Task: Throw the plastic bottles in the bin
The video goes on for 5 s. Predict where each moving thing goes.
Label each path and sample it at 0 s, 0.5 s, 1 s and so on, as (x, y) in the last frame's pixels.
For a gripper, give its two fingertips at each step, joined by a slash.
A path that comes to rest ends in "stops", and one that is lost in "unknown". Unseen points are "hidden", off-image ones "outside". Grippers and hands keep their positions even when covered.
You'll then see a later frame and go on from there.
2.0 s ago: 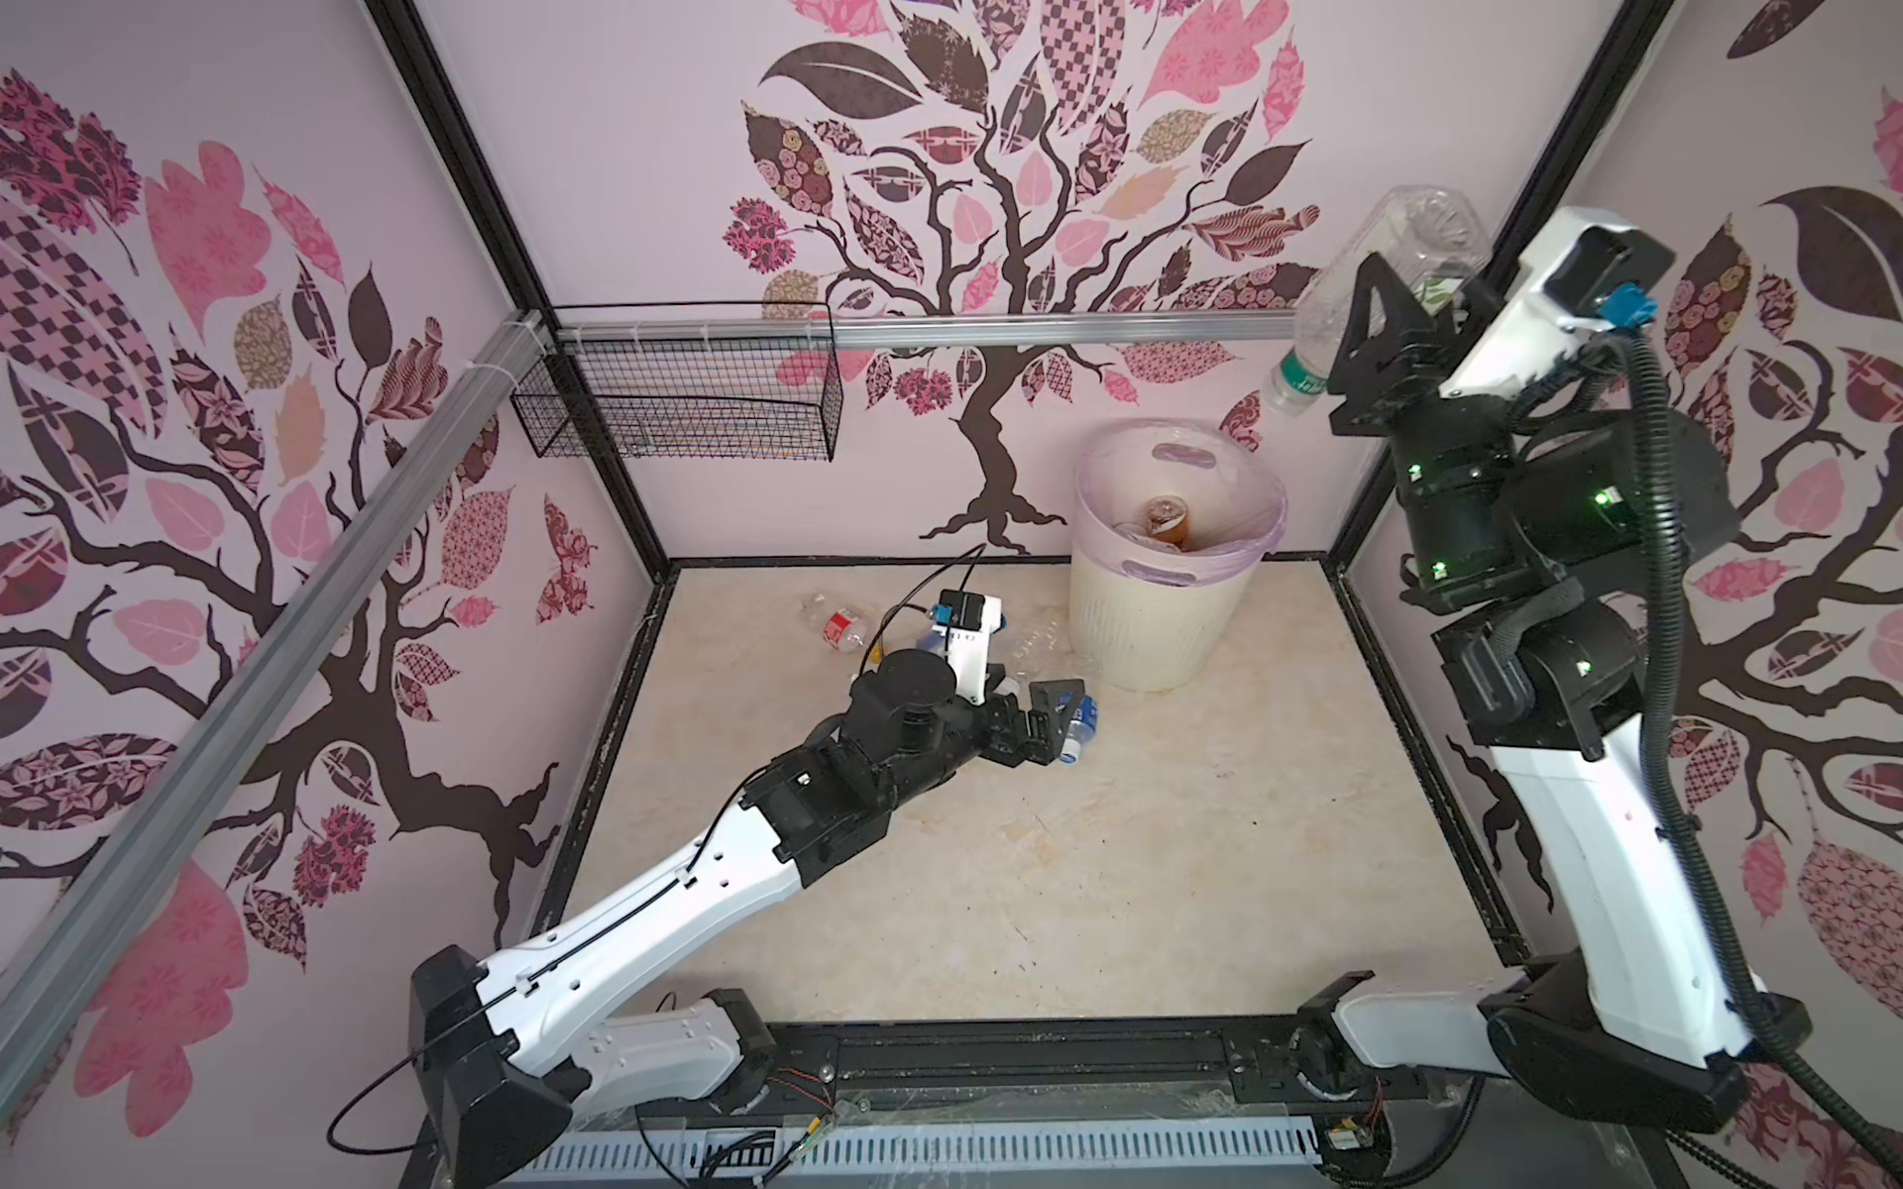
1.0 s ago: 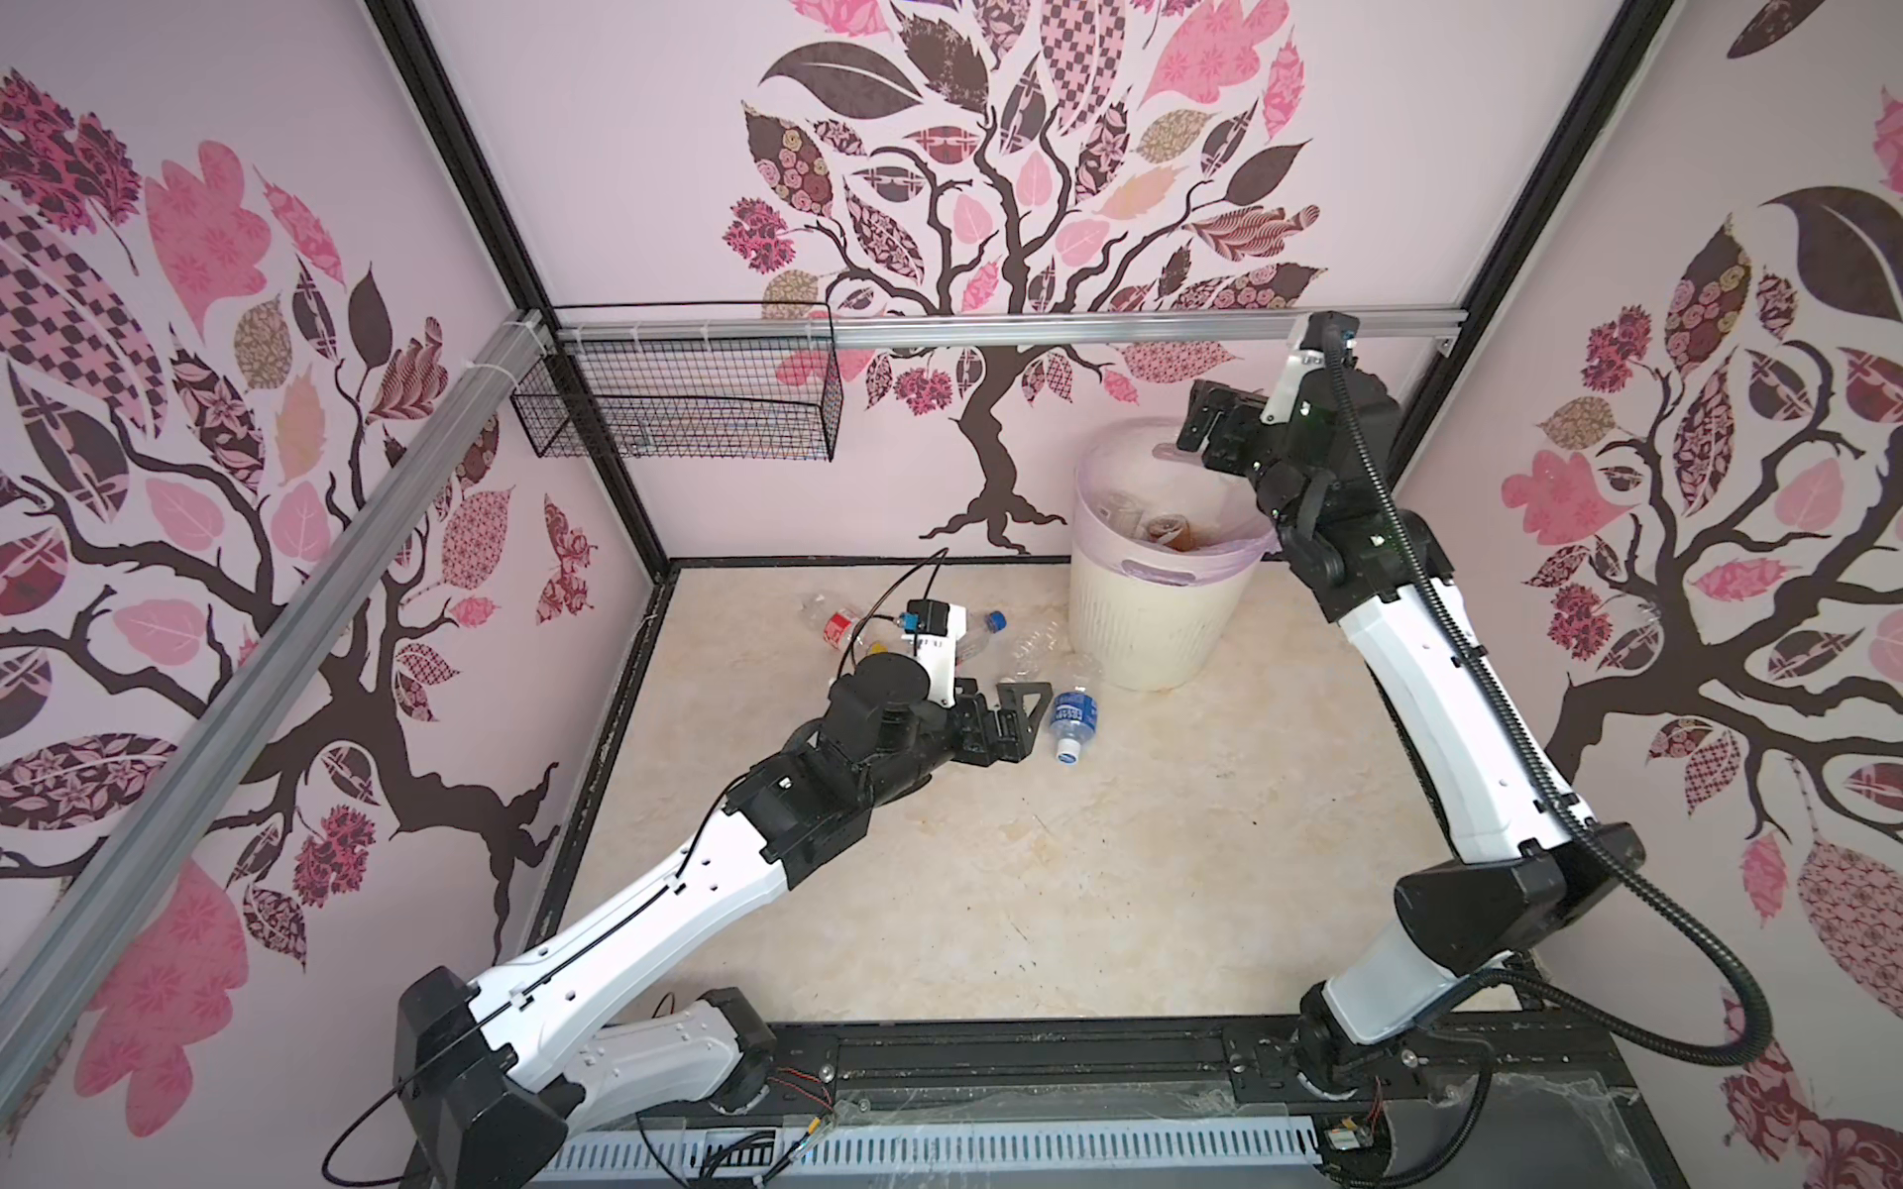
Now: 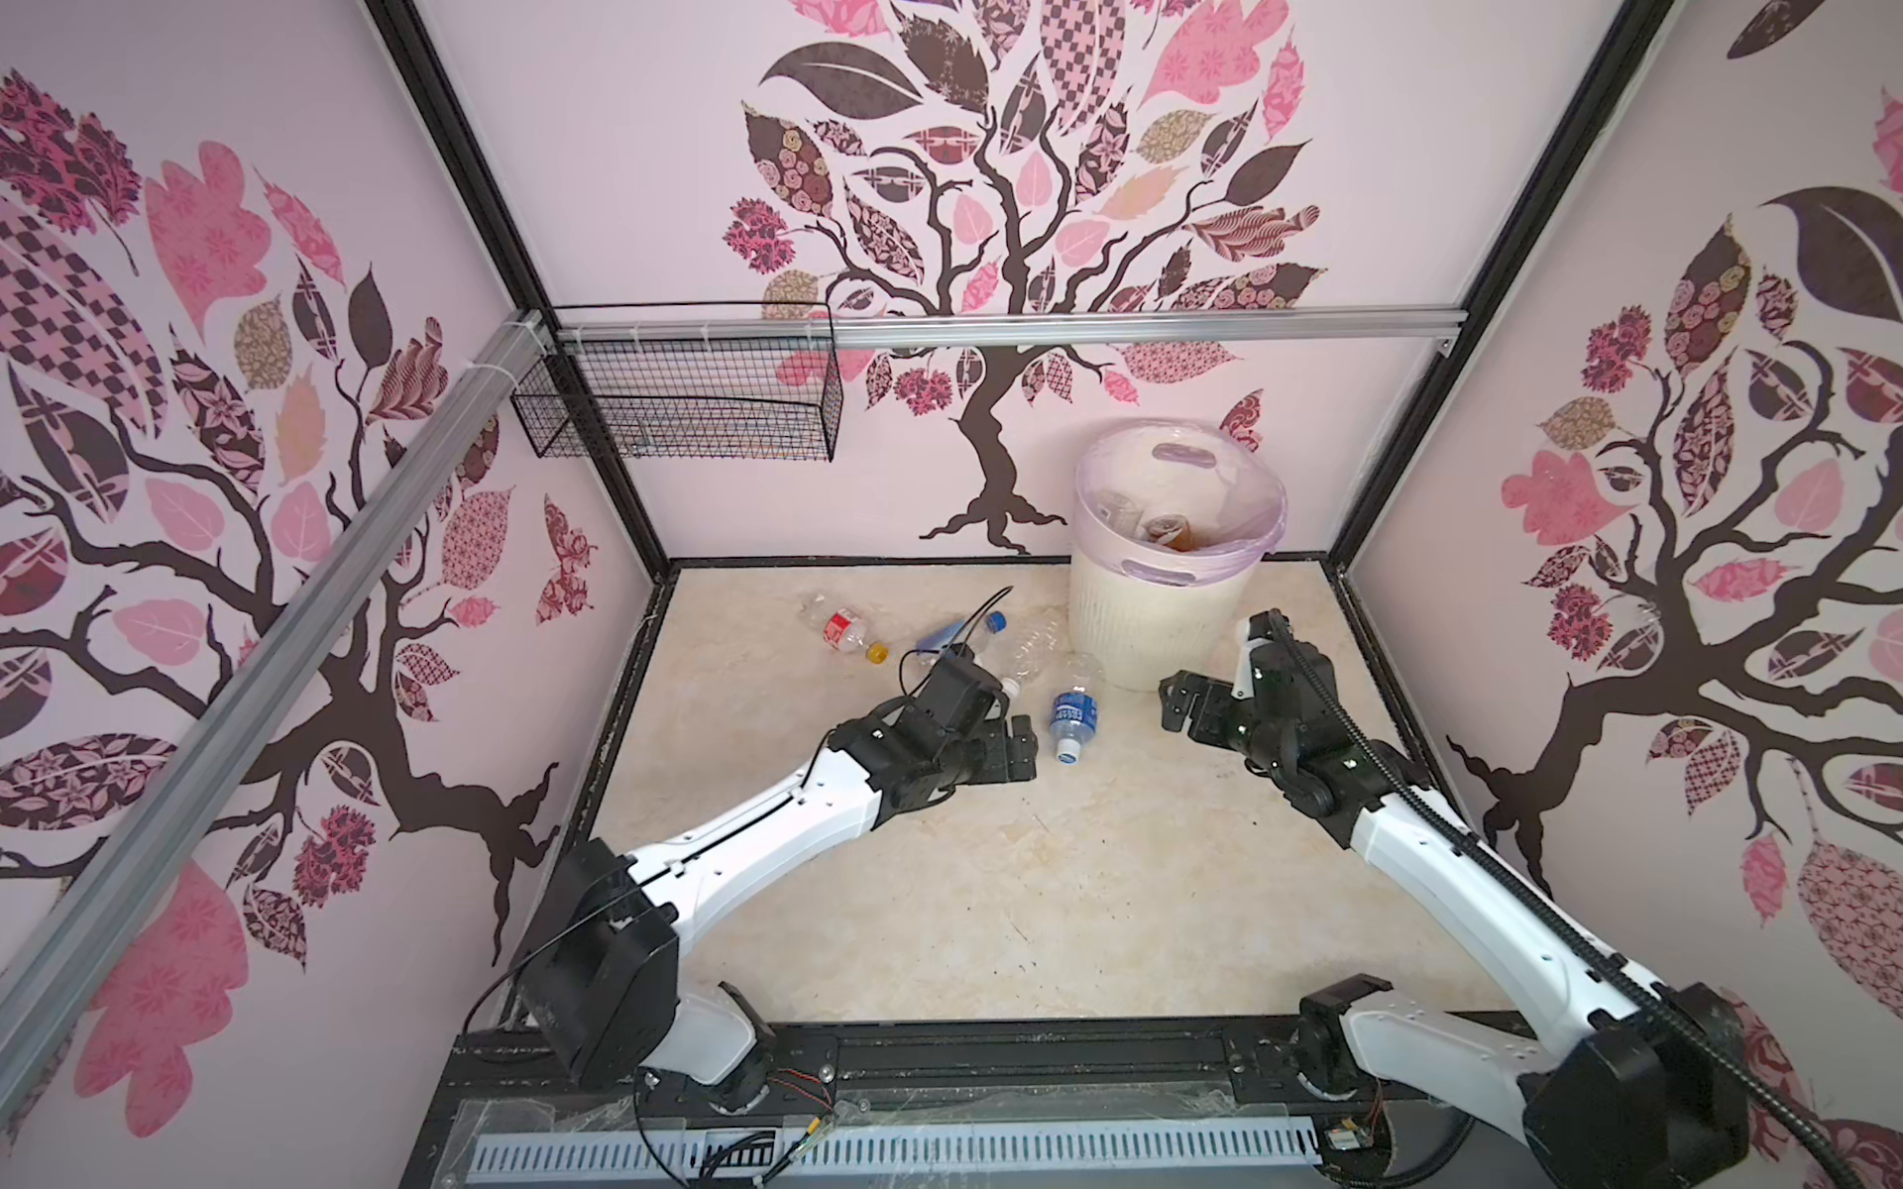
blue-label bottle with white cap: (1073, 716) (1073, 716) (1073, 716) (1073, 716) (1073, 710) (1073, 698) (1083, 694) (1075, 700) (1074, 695) (1092, 664) (1122, 601)
robot's left gripper: (961, 747)/(1034, 741) (1012, 734)/(1081, 731) (1027, 750)/(1083, 750) (1047, 745)/(1080, 746) (1051, 753)/(1071, 753) (1045, 734)/(1066, 735) (1065, 744)/(1086, 748) (1057, 753)/(1079, 758) (1051, 754)/(1073, 759) (1017, 752)/(1074, 761) (970, 719)/(1045, 731)
robot's right gripper: (1161, 687)/(1230, 700) (1170, 692)/(1233, 710) (1172, 693)/(1233, 710) (1171, 693)/(1232, 711) (1169, 695)/(1230, 713) (1148, 698)/(1201, 718) (1121, 654)/(1163, 675) (1071, 653)/(1102, 666) (1064, 648)/(1089, 659) (1074, 648)/(1101, 656) (1114, 542)/(1152, 544)

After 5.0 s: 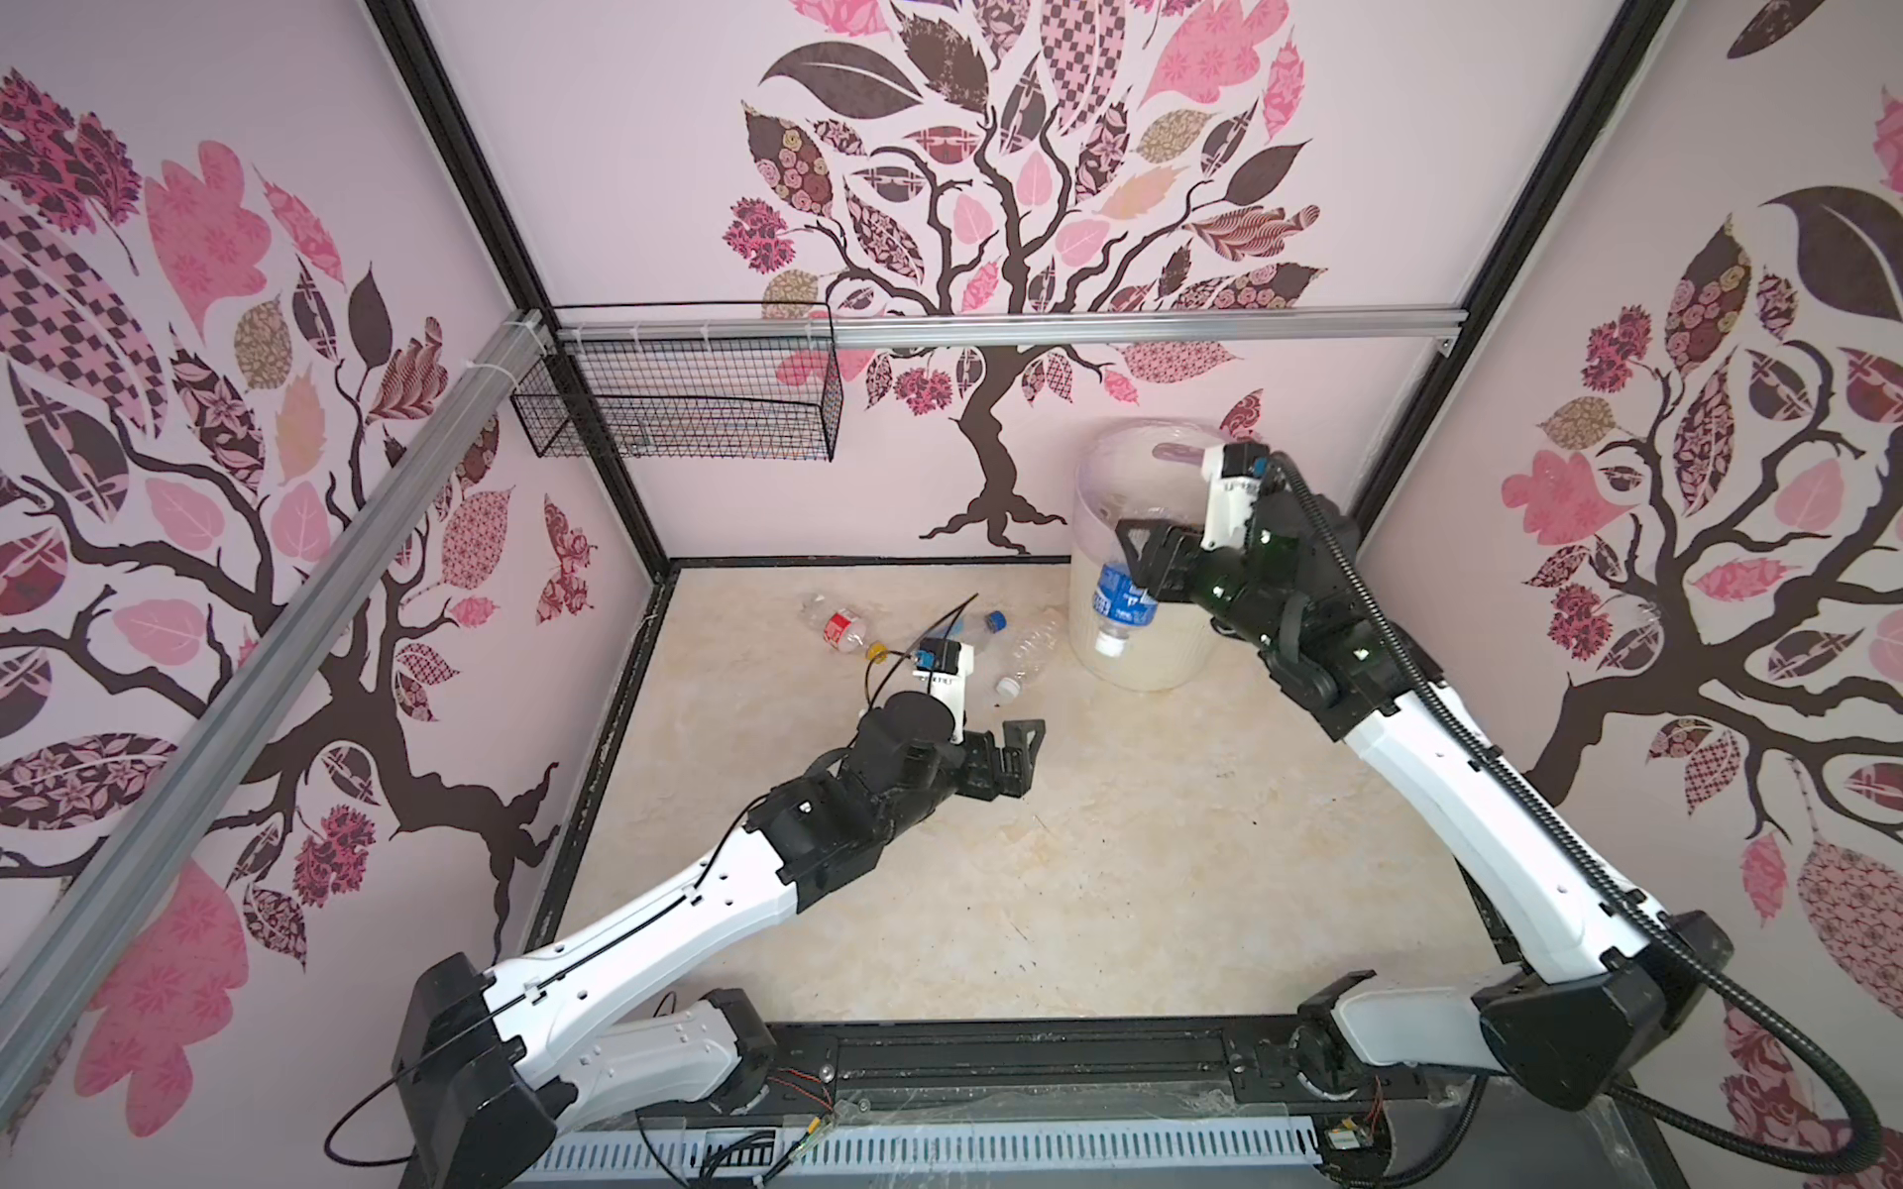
blue-label bottle with white cap: (1127, 589) (1148, 548) (1169, 508) (1180, 532) hidden (1180, 535) stops
robot's left gripper: (967, 713)/(1042, 725) (952, 675)/(1030, 687) (950, 679)/(1026, 690) (948, 692)/(1022, 699) (890, 715)/(965, 703) (878, 718)/(951, 701) (939, 695)/(1005, 691) (976, 681)/(1032, 688) (985, 677)/(1025, 686) (996, 681)/(1016, 685) (997, 693)/(1017, 694)
robot's right gripper: (1121, 527)/(1161, 529) (1360, 282)/(1421, 289) (1172, 385)/(1248, 405) (1190, 390)/(1270, 413) (1120, 499)/(1196, 507) (1122, 689)/(1188, 697) (1128, 716)/(1190, 724) (1127, 725)/(1187, 733) stops

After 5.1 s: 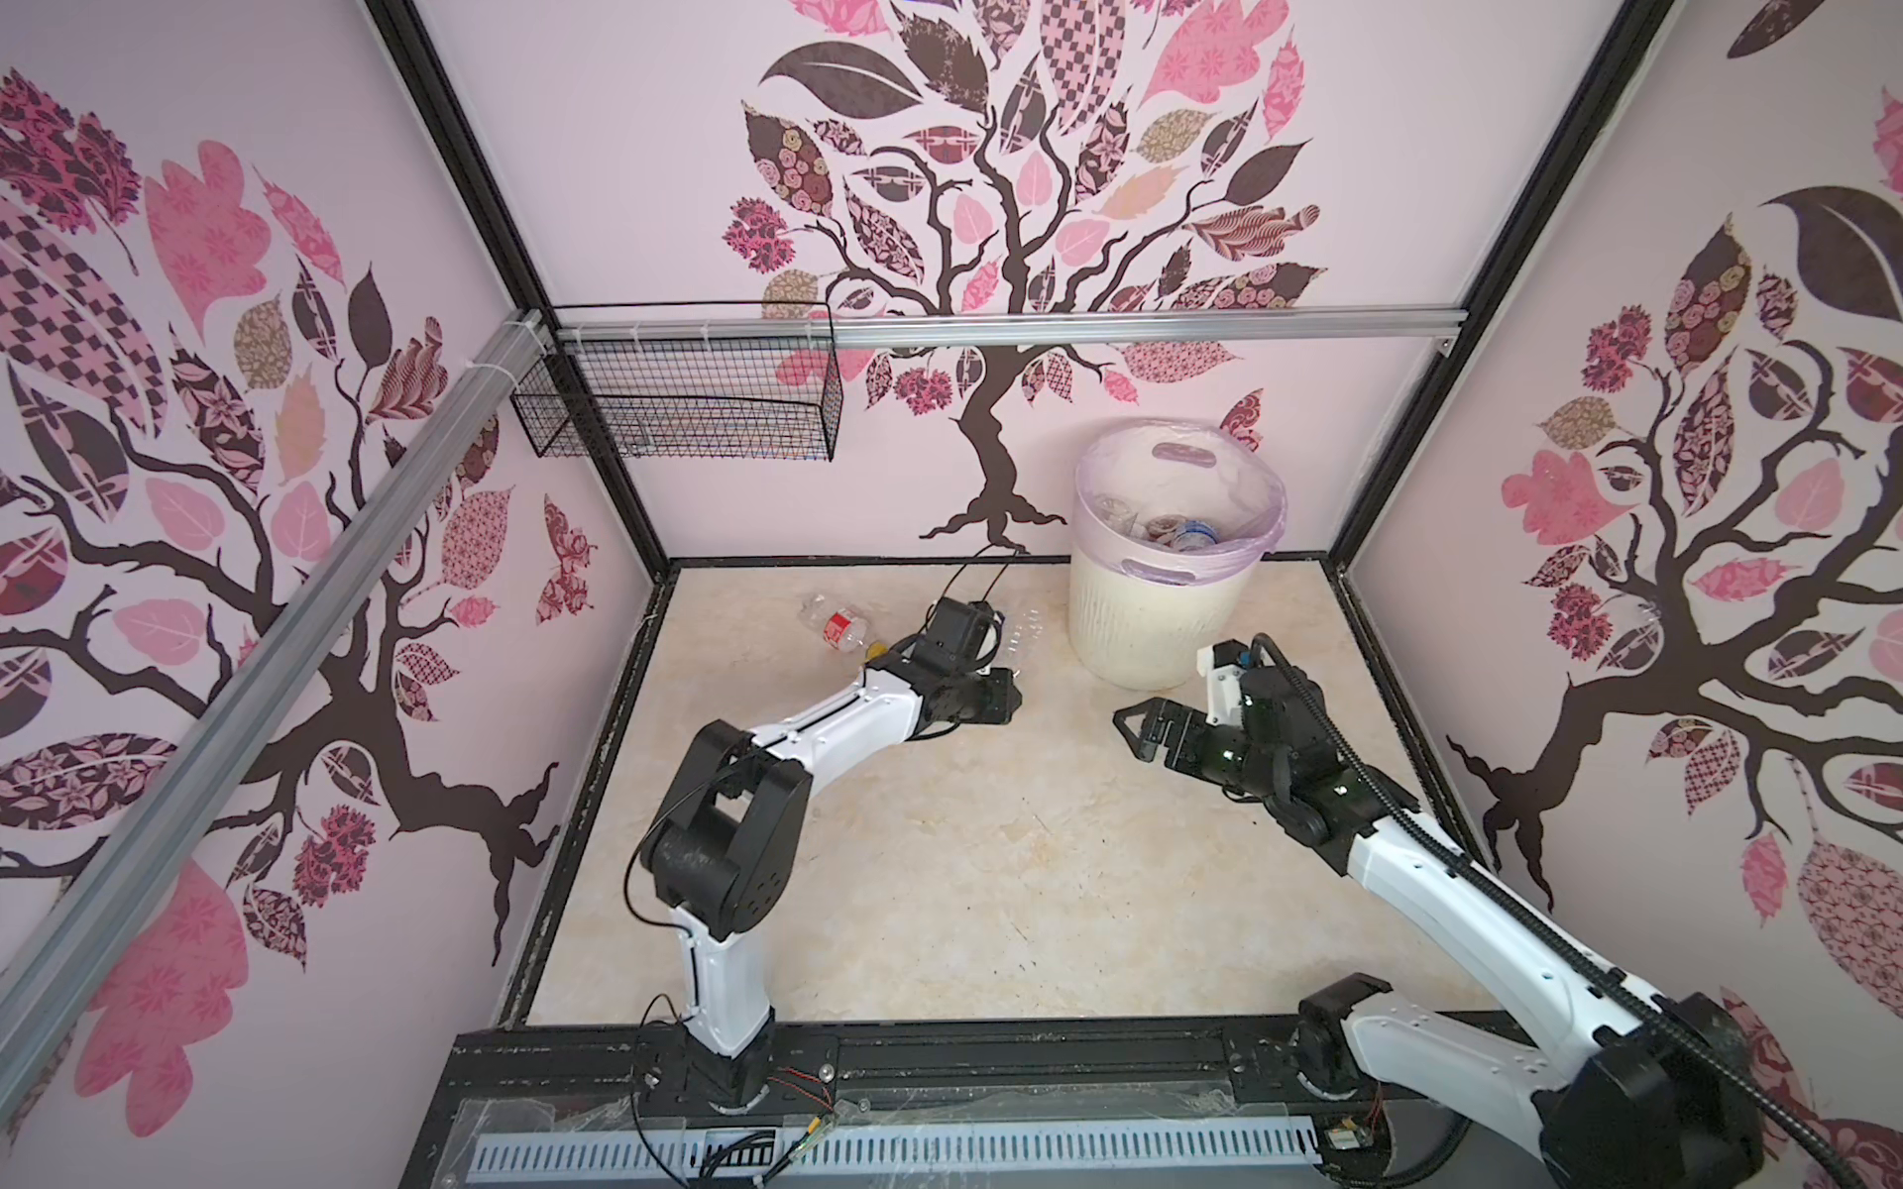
clear bottle with white cap: (1011, 654) (1002, 666) (990, 690) (990, 692) (991, 694) (997, 700) (1014, 683) (1098, 514) (1229, 317) (1244, 332) (1203, 440)
robot's left gripper: (996, 696)/(1015, 696) (995, 725)/(1014, 725) (985, 755)/(1005, 754) (985, 755)/(1004, 754) (987, 756)/(1006, 755) (982, 763)/(1009, 761) (956, 765)/(1016, 763) (948, 690)/(1018, 692) (945, 652)/(1016, 654) (929, 651)/(1000, 651) (926, 672)/(995, 670)
robot's right gripper: (1116, 720)/(1169, 734) (1072, 691)/(1117, 710) (1023, 656)/(1064, 673) (989, 658)/(1027, 672) (980, 644)/(1003, 653) (983, 652)/(1001, 659) (993, 659)/(1012, 663) (1056, 459)/(1084, 459) (1278, 213)/(1336, 210) (1153, 353)/(1240, 353) (1154, 348)/(1248, 351)

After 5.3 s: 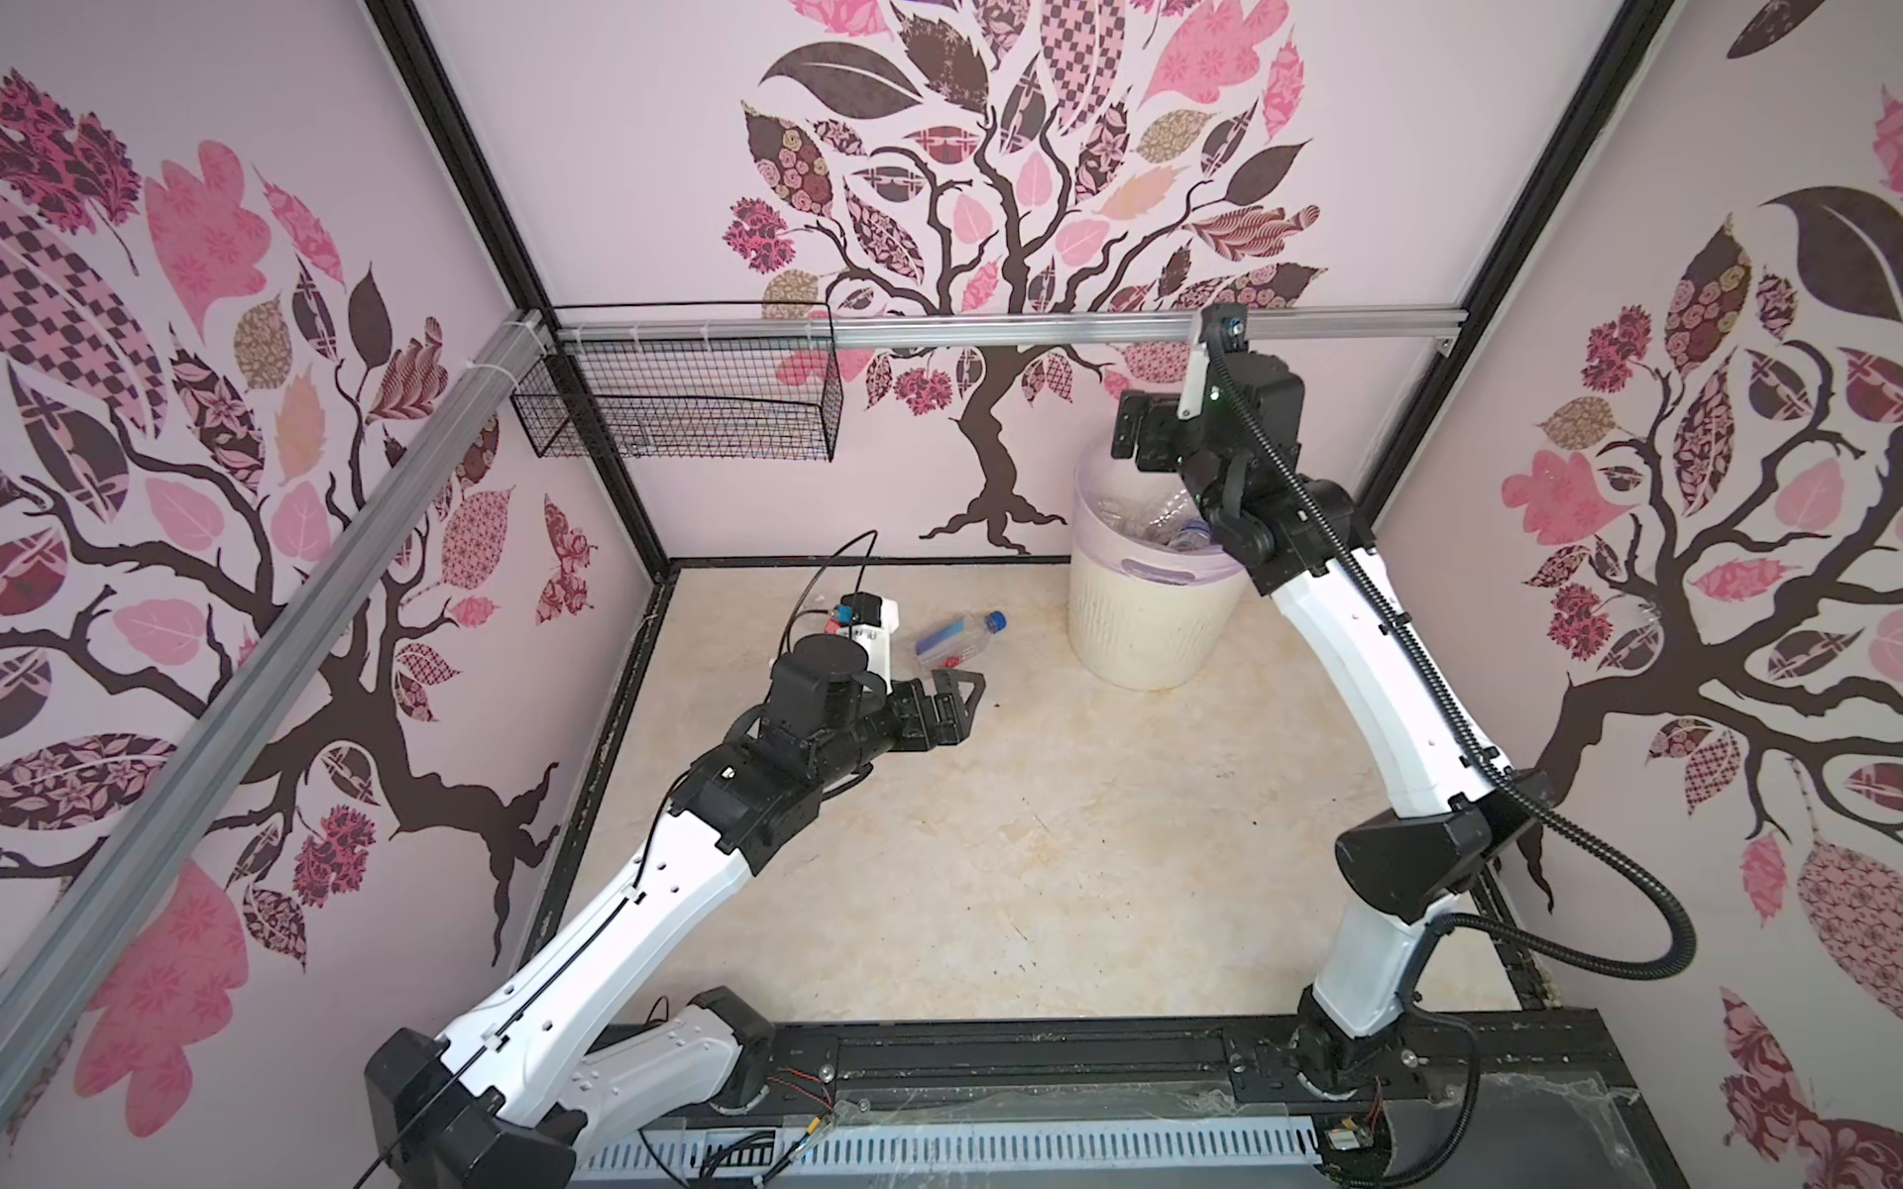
robot's left gripper: (911, 685)/(981, 679) (857, 695)/(926, 675) (889, 667)/(954, 667) (900, 612)/(962, 620) (908, 634)/(967, 640) (924, 645)/(977, 651) (935, 662)/(976, 668) (938, 682)/(966, 684) (948, 679)/(977, 677) (950, 670)/(980, 670) (964, 684)/(994, 687)
robot's right gripper: (1123, 395)/(1215, 393) (1076, 668)/(1144, 662) (1070, 712)/(1134, 708) (1073, 718)/(1135, 714) (1073, 713)/(1134, 709) (1077, 715)/(1139, 710) (1079, 713)/(1141, 709) (1082, 714)/(1143, 710) (1075, 704)/(1133, 704) (1038, 613)/(1085, 627) (996, 614)/(1039, 629)

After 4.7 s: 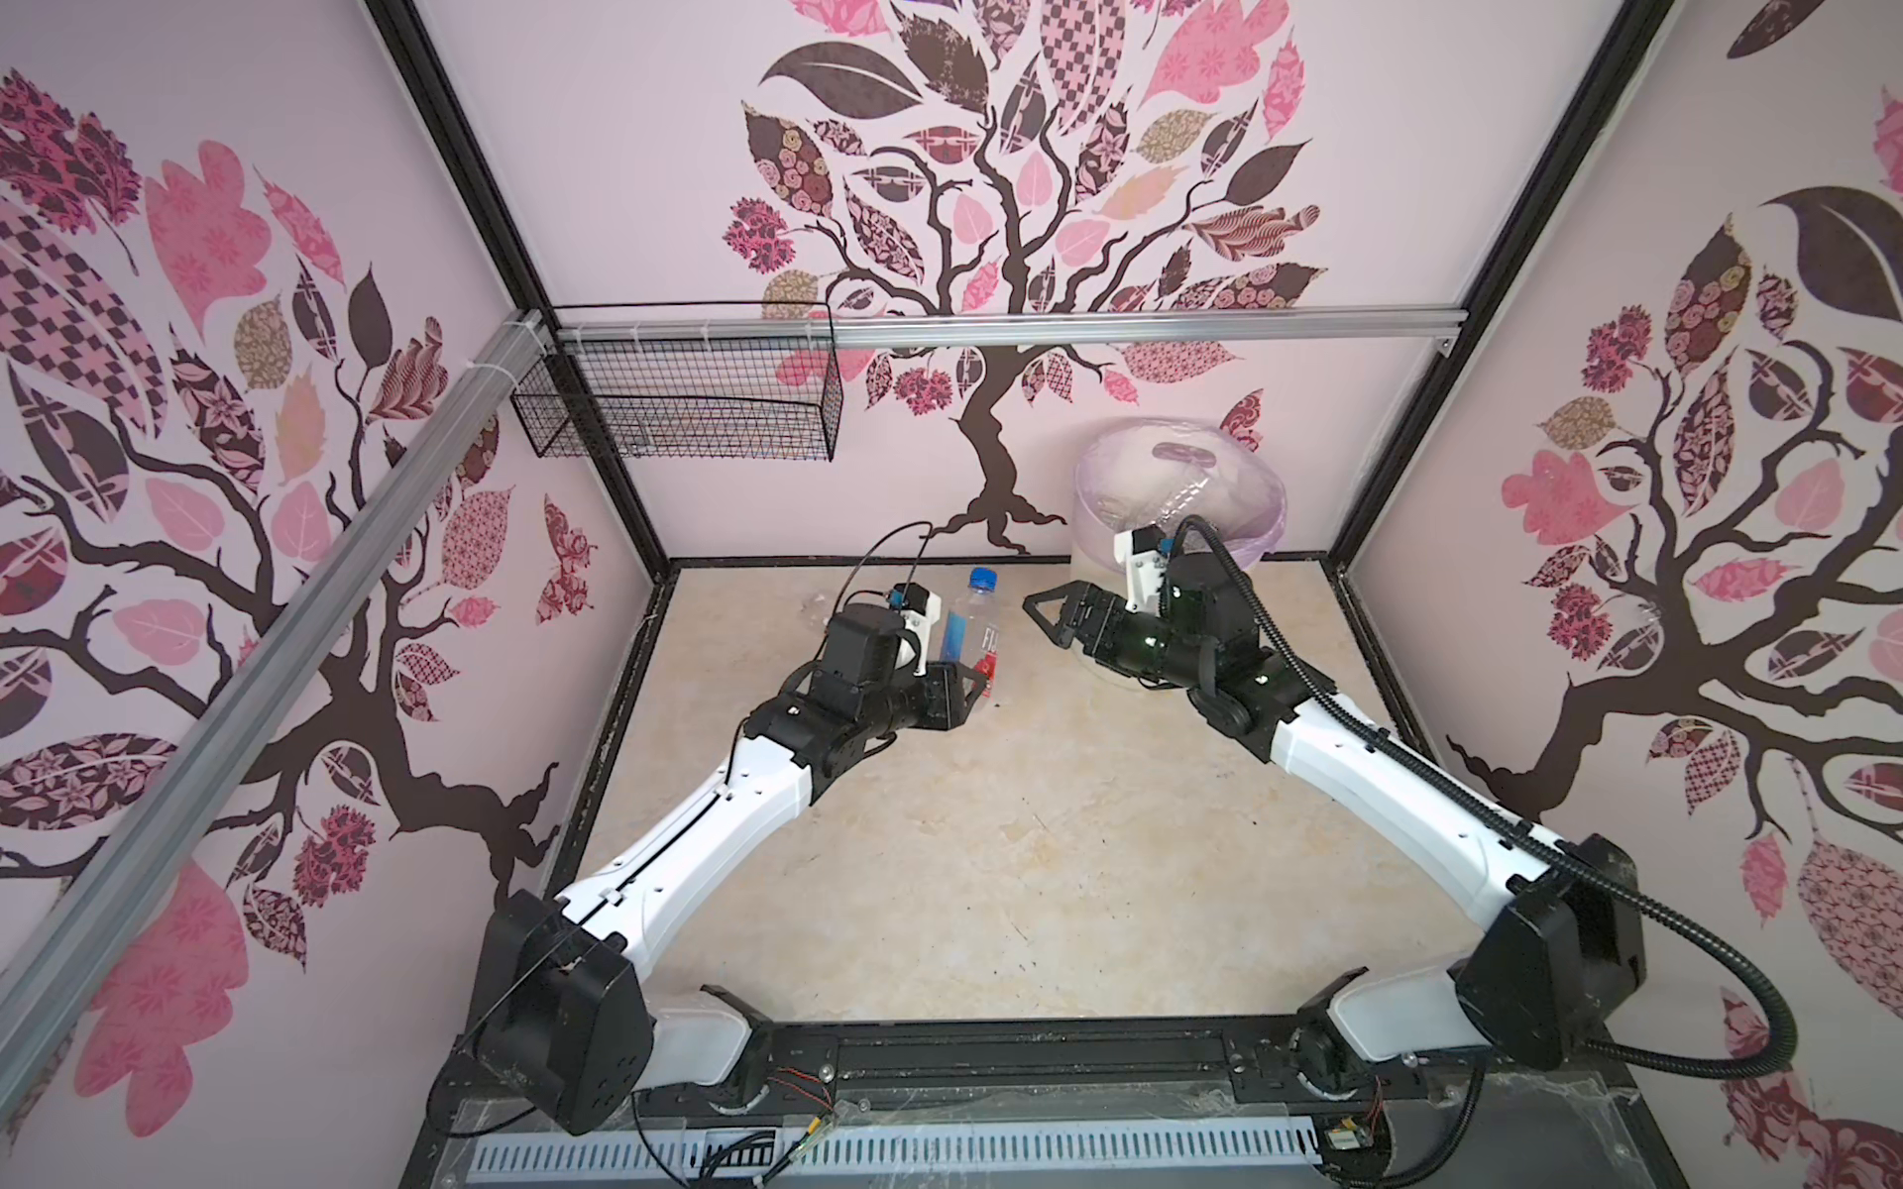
square bottle with blue cap: (972, 630) (984, 637) (984, 639) (1020, 588) (1152, 424) (1223, 373) (1148, 490) (1133, 487) (1133, 487) (1133, 487) hidden
cream bin with lilac rim: (1169, 553) (1169, 553) (1169, 553) (1169, 553) (1169, 553) (1169, 553) (1169, 553) (1169, 553) (1169, 553) (1166, 553) (1133, 578)
robot's left gripper: (952, 677)/(982, 678) (964, 684)/(994, 687) (966, 684)/(1000, 688) (954, 682)/(1011, 690) (952, 618)/(1022, 629) (961, 571)/(1033, 586) (956, 586)/(1028, 599) (950, 604)/(1022, 614) (942, 621)/(1014, 629) (826, 653)/(886, 618) (811, 686)/(857, 638)
robot's right gripper: (1023, 608)/(1068, 625) (981, 626)/(1020, 638) (972, 623)/(997, 631) (983, 592)/(1009, 598) (1124, 384)/(1169, 384) (1249, 280)/(1313, 284) (1160, 411)/(1243, 420) (1179, 376)/(1264, 389) (1136, 405)/(1213, 414) (1053, 502)/(1121, 503) (991, 567)/(1061, 549)

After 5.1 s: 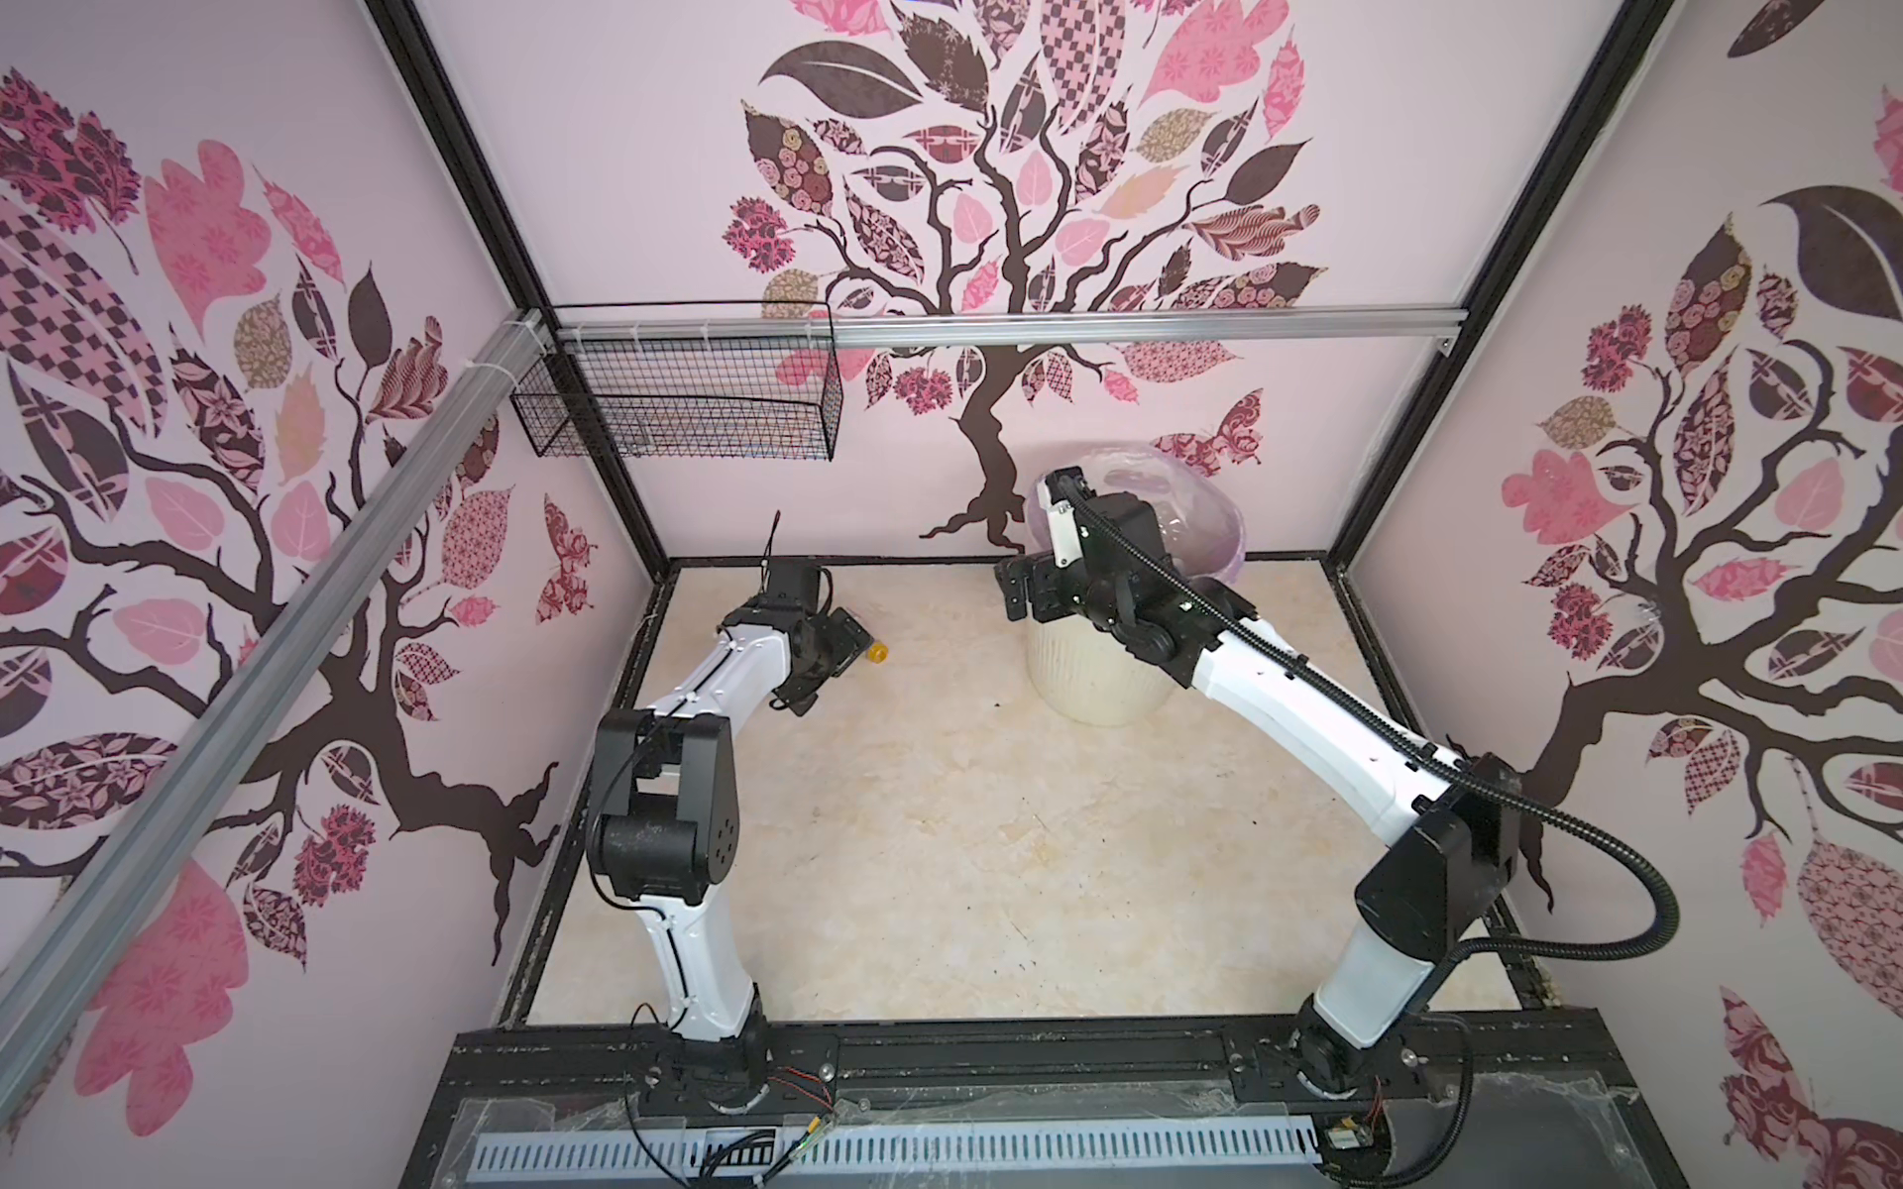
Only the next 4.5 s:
square bottle with blue cap: hidden (1088, 520) (1130, 505) hidden (1139, 502) stops
red-label bottle with yellow cap: (842, 627) (842, 627) (842, 627) (842, 627) (842, 627) (842, 627) (840, 628) (838, 636) (846, 655) (898, 658)
cream bin with lilac rim: (1127, 583) (1124, 586) (1169, 568) stops
robot's left gripper: (813, 687)/(858, 639) (809, 674)/(856, 625) (812, 668)/(859, 619) (804, 671)/(853, 623) (804, 696)/(844, 649) (817, 657)/(854, 610) (824, 655)/(858, 610) (828, 645)/(850, 613) (836, 676)/(856, 647) (892, 659)/(919, 637)
robot's right gripper: (999, 569)/(1070, 548) (1044, 557)/(1118, 540) (1100, 533)/(1177, 521) (1008, 517)/(1087, 490) (964, 590)/(1032, 564) (956, 601)/(1021, 574) (958, 614)/(1022, 587) (960, 624)/(1024, 595) (960, 631)/(1023, 606) (980, 624)/(1042, 611)

